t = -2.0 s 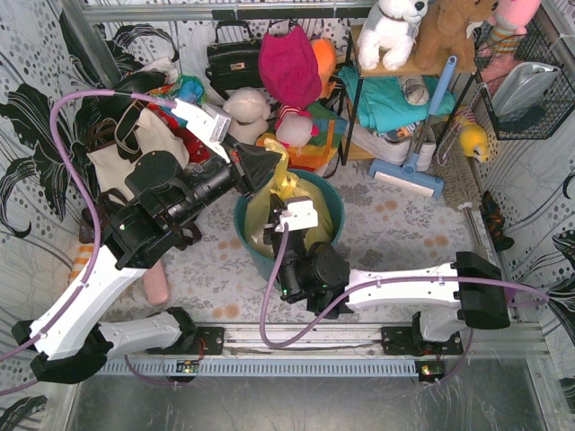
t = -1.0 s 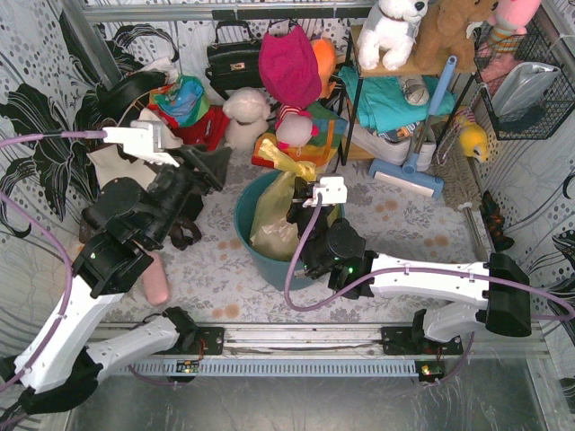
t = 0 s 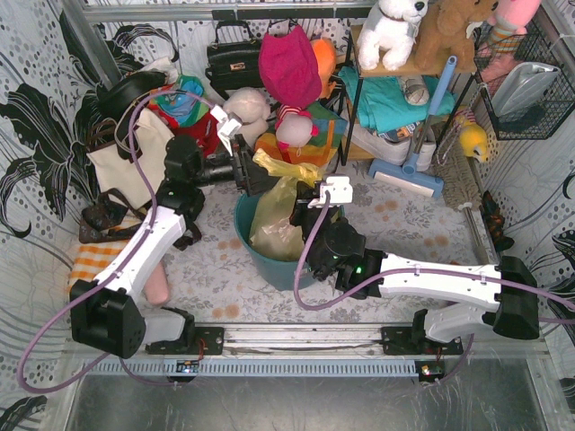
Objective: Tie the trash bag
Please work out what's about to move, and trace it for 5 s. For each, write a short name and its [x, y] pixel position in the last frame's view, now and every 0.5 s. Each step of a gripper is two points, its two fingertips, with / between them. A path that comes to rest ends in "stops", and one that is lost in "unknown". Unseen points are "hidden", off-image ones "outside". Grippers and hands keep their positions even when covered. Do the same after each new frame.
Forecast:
yellow trash bag: [291, 212] [290, 213] [289, 214] [286, 216] [284, 218] [285, 220] [282, 224] stops
robot's left gripper: [281, 167]/[286, 179] [302, 183]/[302, 185] [289, 187]/[289, 187] [281, 205]/[281, 205] [278, 220]/[278, 221] [275, 222]/[276, 224] [262, 211]/[270, 221] [241, 197]/[253, 211] [247, 185]/[261, 197] [262, 199]/[270, 210] [270, 217]/[276, 228]
robot's right gripper: [300, 181]/[300, 181] [300, 182]/[300, 182] [298, 183]/[298, 183] [280, 176]/[280, 176] [276, 170]/[276, 170] [270, 183]/[270, 183] [260, 201]/[260, 201] [260, 202]/[260, 202] [259, 203]/[259, 203] [253, 202]/[253, 202] [248, 194]/[248, 194]

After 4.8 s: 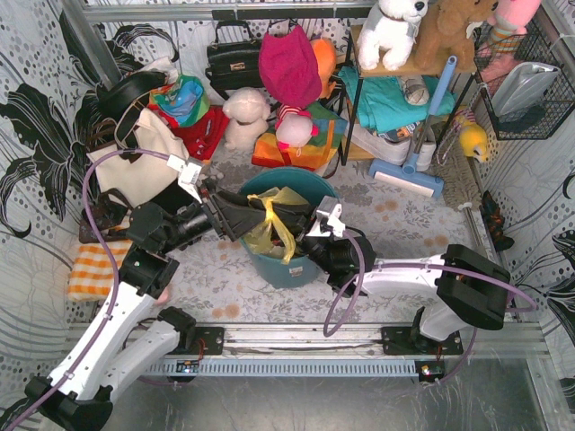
robot's left gripper: [265, 204]/[272, 216] [271, 220]/[276, 231] [250, 211]/[259, 224] [243, 183]/[253, 189] [246, 188]/[254, 190] [245, 188]/[253, 188] [250, 188]/[250, 188] [250, 187]/[250, 187] [249, 186]/[249, 186] [246, 177]/[246, 177] [249, 175]/[249, 175]
robot's right gripper: [251, 200]/[251, 200] [248, 193]/[248, 193] [248, 194]/[248, 194] [248, 194]/[248, 194] [248, 194]/[248, 194] [248, 194]/[248, 194] [247, 195]/[247, 195] [255, 192]/[256, 191] [274, 204]/[276, 201] [285, 185]/[290, 180] [252, 188]/[262, 175]

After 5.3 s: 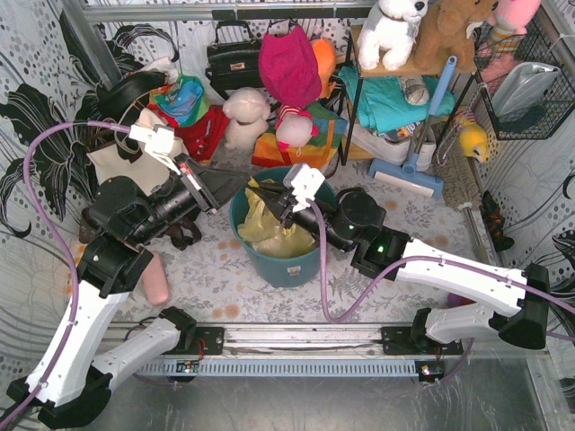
robot's left gripper: [249, 175]/[249, 175] [238, 176]/[252, 181] [249, 173]/[261, 176] [259, 171]/[260, 171] [261, 171]/[261, 171] [263, 169]/[263, 169] [264, 168]/[264, 168] [264, 169]/[264, 169] [274, 143]/[274, 143] [269, 170]/[269, 170] [267, 153]/[267, 153]
robot's right gripper: [253, 186]/[254, 185] [253, 183]/[253, 183] [253, 183]/[253, 183] [252, 184]/[252, 184] [263, 192]/[273, 181] [273, 213]/[283, 208] [257, 222]/[267, 218] [261, 224]/[261, 224] [268, 215]/[268, 215] [283, 261]/[283, 261] [274, 231]/[274, 231]

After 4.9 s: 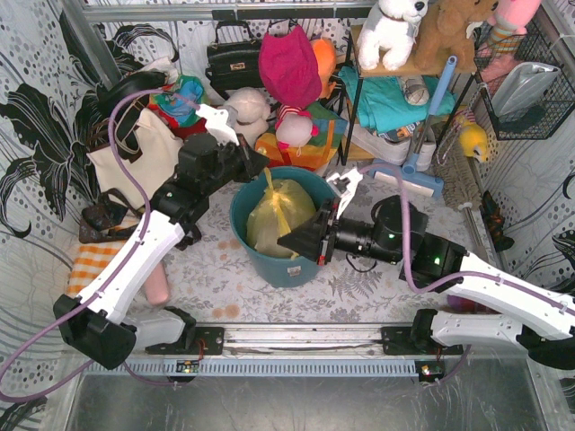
robot's left gripper: [267, 157]/[267, 157] [266, 160]/[266, 160] [260, 143]/[260, 143] [255, 155]/[255, 155] [253, 125]/[253, 125] [264, 154]/[264, 154] [266, 164]/[266, 164] [267, 174]/[267, 174] stops
robot's right gripper: [277, 240]/[277, 240] [283, 250]/[283, 250] [271, 260]/[271, 260] [280, 286]/[280, 286] [268, 262]/[268, 262] [280, 252]/[301, 228] [287, 276]/[299, 234] [266, 258]/[279, 219] [267, 244]/[280, 217] [273, 247]/[296, 230] [279, 247]/[279, 247]

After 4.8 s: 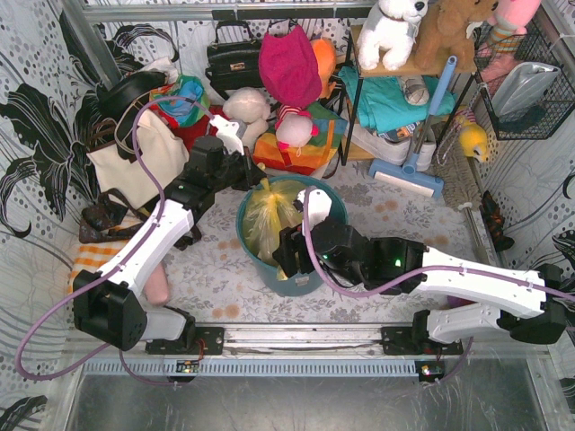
robot's left gripper: [266, 174]/[266, 174] [266, 171]/[266, 171] [264, 137]/[264, 137] [267, 162]/[267, 162] [268, 162]/[268, 162] [269, 157]/[269, 157] [269, 118]/[269, 118] [275, 142]/[275, 142] [279, 149]/[279, 149] [283, 127]/[283, 127] [279, 157]/[279, 157]
robot's right gripper: [274, 253]/[294, 242] [276, 241]/[276, 241] [278, 243]/[278, 243] [275, 254]/[280, 250] [271, 243]/[290, 241] [262, 240]/[262, 240] [268, 224]/[268, 224] [272, 236]/[272, 236] [291, 261]/[291, 261] [294, 249]/[294, 249] [308, 274]/[308, 274]

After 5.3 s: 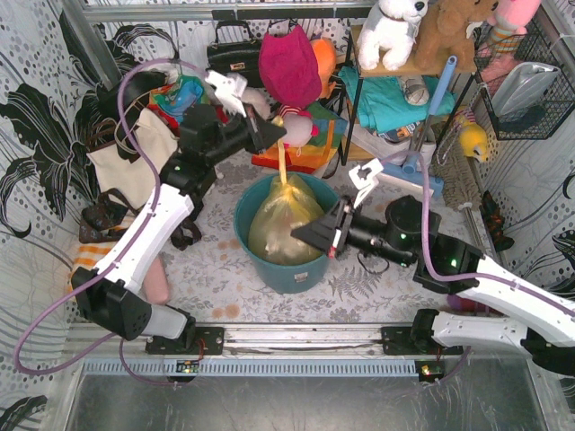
yellow trash bag: [287, 219] [291, 197] [293, 203] stops
teal trash bin: [288, 231] [290, 210] stops
robot's left gripper: [285, 127]/[285, 127] [298, 118]/[298, 118] [297, 134]/[299, 135] [275, 103]/[290, 112] [200, 128]/[231, 127] [166, 211]/[195, 196] [167, 231]/[196, 219] [177, 213]/[205, 206] [184, 205]/[212, 201] stops
robot's right gripper: [291, 231]/[291, 231] [272, 163]/[272, 163] [281, 178]/[282, 178] [284, 149]/[306, 139] [344, 124]/[383, 121] [408, 193]/[441, 200] [412, 215]/[442, 223] [401, 208]/[431, 212] stops

